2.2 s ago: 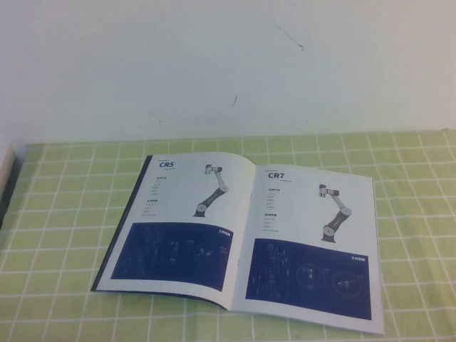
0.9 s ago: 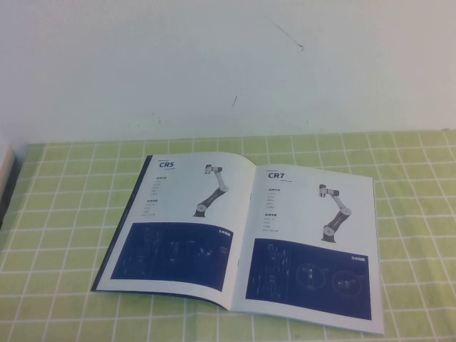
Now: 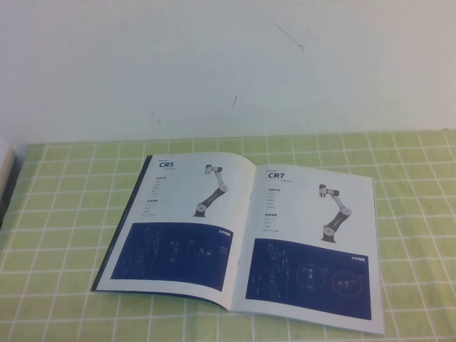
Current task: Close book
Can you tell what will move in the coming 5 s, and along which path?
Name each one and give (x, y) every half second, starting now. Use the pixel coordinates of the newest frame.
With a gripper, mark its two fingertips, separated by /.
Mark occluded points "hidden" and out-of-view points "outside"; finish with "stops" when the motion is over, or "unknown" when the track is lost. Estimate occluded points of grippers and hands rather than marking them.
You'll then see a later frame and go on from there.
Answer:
left gripper: outside outside outside outside outside outside (101, 190)/(90, 212) (122, 190)/(100, 201) (139, 214)/(110, 225) (150, 222)/(118, 233) (154, 221)/(121, 234)
right gripper: outside outside outside outside outside outside (359, 247)/(380, 273) (332, 284)/(342, 300) (331, 291)/(340, 305) stops

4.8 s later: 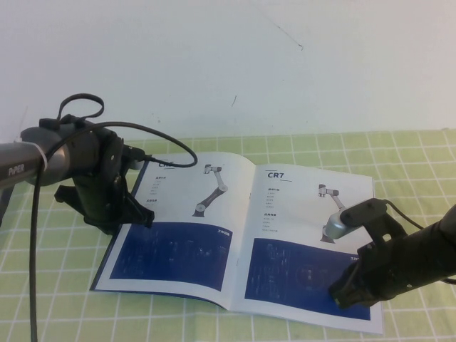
blue robot catalog book: (242, 238) (247, 236) (284, 234) (312, 237) (318, 242) stops
left gripper: (152, 222)/(119, 234) (157, 219)/(123, 235) (214, 204)/(195, 228) (191, 152)/(183, 174) (97, 112)/(94, 138) (30, 198)/(42, 277) (9, 244)/(25, 340) outside outside outside outside

